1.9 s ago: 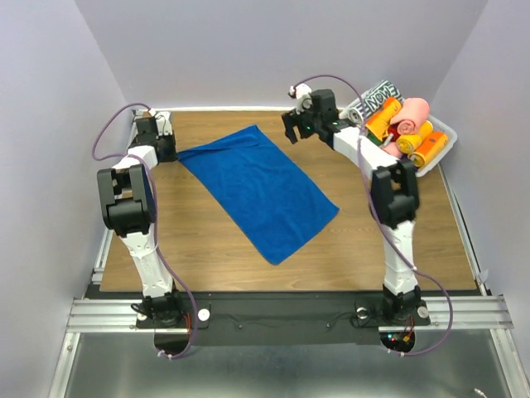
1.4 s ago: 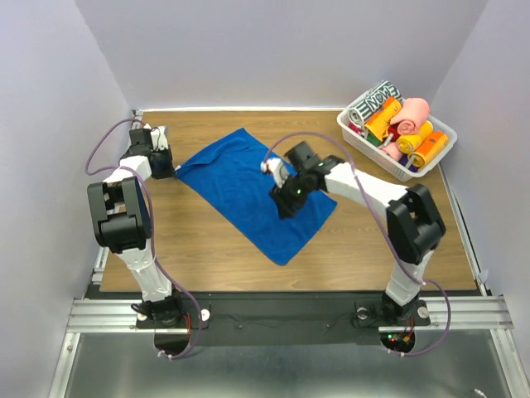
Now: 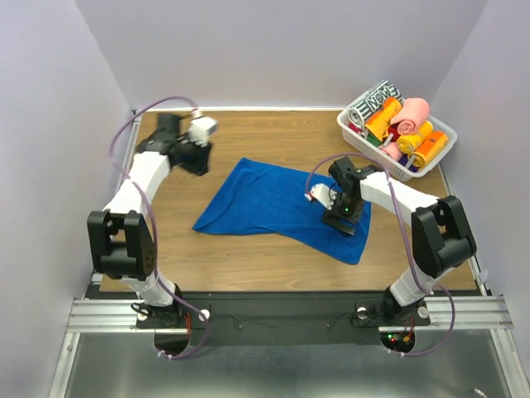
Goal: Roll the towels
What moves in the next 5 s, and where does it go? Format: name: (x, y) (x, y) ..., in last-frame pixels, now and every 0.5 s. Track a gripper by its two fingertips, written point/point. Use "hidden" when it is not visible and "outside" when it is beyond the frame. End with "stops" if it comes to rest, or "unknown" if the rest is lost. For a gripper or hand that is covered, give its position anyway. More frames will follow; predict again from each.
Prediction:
blue towel: (287, 208) (287, 208) (287, 208) (287, 208) (285, 208) (266, 202) (262, 201) (262, 205) (265, 210) (268, 214) (268, 214)
robot's left gripper: (200, 165)/(208, 169) (257, 170)/(260, 172) (259, 167)/(264, 170) (258, 174)/(260, 175) (243, 165)/(243, 165) (194, 137)/(205, 142) (201, 164)/(208, 167) (197, 196)/(200, 198) (189, 210)/(197, 215) (183, 149)/(197, 156) (181, 156)/(195, 162)
robot's right gripper: (346, 236)/(352, 219) (352, 234)/(361, 223) (353, 246)/(361, 236) (352, 249)/(360, 239) (362, 260)/(369, 249) (360, 247)/(368, 237) (344, 239)/(350, 229) (353, 253)/(356, 245) (357, 256)/(361, 243) (345, 174)/(350, 170) (346, 173)/(352, 170)

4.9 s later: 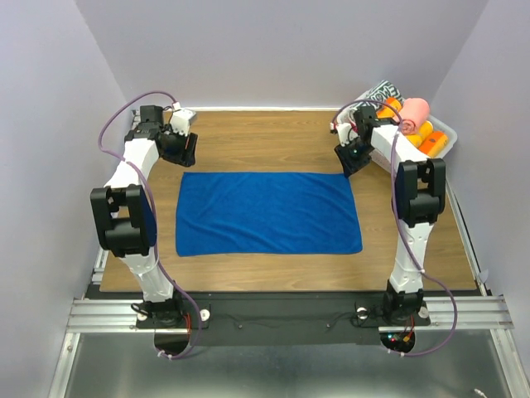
robot's left gripper: (181, 157)/(195, 162) (181, 154)/(195, 160) (175, 157)/(189, 161) (179, 167)/(188, 170) (182, 170)/(188, 172) (185, 172)/(191, 173) (183, 169)/(189, 170) (183, 172)/(189, 172) (189, 172)/(189, 172) (188, 157)/(188, 157) (183, 166)/(192, 168)
robot's right gripper: (346, 177)/(352, 173) (343, 174)/(349, 170) (343, 175)/(343, 175) (342, 175)/(342, 175) (342, 175)/(342, 175) (343, 175)/(343, 175) (343, 175)/(343, 175) (343, 175)/(343, 175) (343, 175)/(343, 175) (348, 161)/(348, 161) (348, 166)/(348, 166)

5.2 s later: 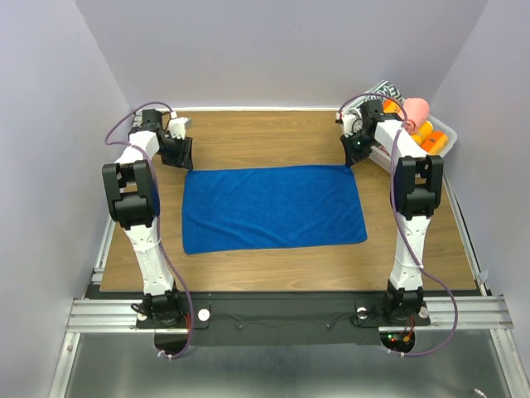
blue towel: (273, 209) (273, 209) (273, 209) (270, 204) (269, 202) (268, 203) (269, 215) stops
robot's left gripper: (183, 166)/(193, 168) (186, 168)/(194, 169) (191, 170)/(192, 170) (191, 161)/(191, 161) (191, 157)/(191, 157) (187, 164)/(187, 164) (181, 190)/(181, 190) (181, 203)/(181, 203) (179, 209)/(179, 209) (179, 213)/(179, 213) (180, 218)/(180, 218)
robot's right gripper: (348, 166)/(348, 166) (348, 166)/(348, 166) (348, 166)/(348, 166) (351, 168)/(351, 168) (352, 165)/(352, 165) (356, 171)/(356, 171) (360, 189)/(360, 189) (363, 197)/(363, 197) (362, 210)/(362, 210) (361, 220)/(361, 220) (360, 225)/(360, 225)

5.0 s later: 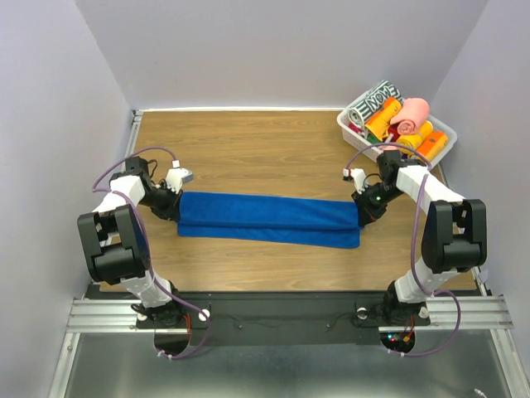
blue towel: (269, 219) (270, 220) (270, 221) (270, 221) (270, 222) (270, 222) (270, 222) (270, 222) (272, 214) (273, 200) (267, 197)
robot's left gripper: (180, 218)/(180, 218) (179, 213)/(179, 213) (177, 216)/(177, 216) (177, 217)/(177, 217) (178, 222)/(178, 222) (178, 223)/(178, 223) (174, 214)/(179, 218) (200, 213)/(201, 213) (207, 200)/(207, 200) (231, 150)/(231, 150) (220, 123)/(234, 127)
robot's right gripper: (360, 225)/(360, 225) (363, 221)/(363, 221) (363, 221)/(363, 221) (362, 230)/(362, 230) (361, 234)/(361, 234) (360, 238)/(361, 237) (360, 225)/(367, 217) (351, 227)/(354, 224) (347, 242)/(349, 238) (318, 261)/(320, 259) (287, 253)/(290, 249)

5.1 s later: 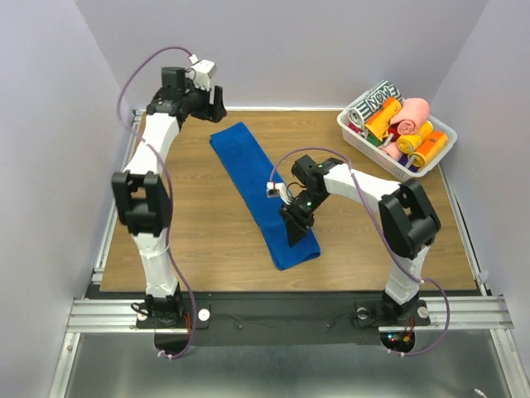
blue towel: (265, 197) (265, 197) (258, 215) (258, 215) (258, 211) (260, 205) (261, 200) (263, 195) (266, 190) stops
robot's left gripper: (210, 109)/(228, 115) (208, 144)/(227, 149) (210, 154)/(227, 157) (198, 147)/(218, 154) (203, 151)/(220, 156) (199, 158)/(217, 163) (204, 175)/(222, 192) (244, 243)/(242, 258) (256, 258)/(253, 267) (260, 261)/(260, 261) (262, 265)/(262, 265)
robot's right gripper: (290, 247)/(292, 241) (303, 250)/(306, 245) (278, 279)/(279, 274) (265, 232)/(269, 225) (251, 184)/(258, 180) (253, 171)/(261, 168) (253, 161)/(272, 155) (267, 169)/(285, 160) (286, 180)/(305, 173) (290, 174)/(309, 168) (293, 174)/(312, 168)

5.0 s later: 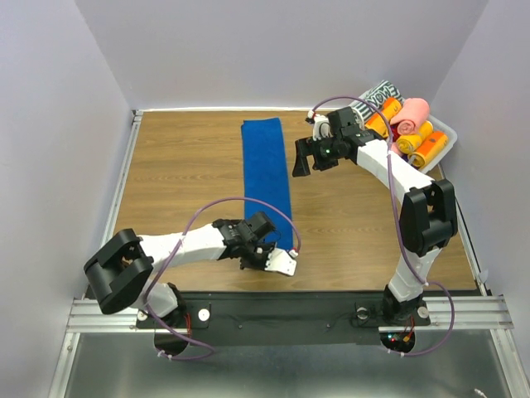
blue towel: (267, 187) (267, 184) (266, 177) (266, 175) (266, 174) (266, 173) (266, 173) (266, 173) (266, 173) (268, 177) (272, 183)
robot's left gripper: (262, 265)/(262, 265) (265, 231)/(265, 231) (262, 200)/(262, 200) (262, 197)/(262, 197) (260, 192)/(260, 192) (260, 180)/(262, 190) (226, 147)/(242, 173) (256, 209)/(259, 233) (258, 212)/(257, 232) (264, 213)/(264, 222) (272, 231)/(272, 234)
robot's right gripper: (293, 174)/(312, 168) (297, 173)/(316, 167) (302, 170)/(321, 165) (304, 170)/(323, 165) (303, 172)/(322, 167) (301, 173)/(320, 168) (281, 189)/(293, 184) (269, 211)/(279, 208) (267, 212)/(279, 209) (287, 164)/(302, 162) (316, 165)/(333, 155)

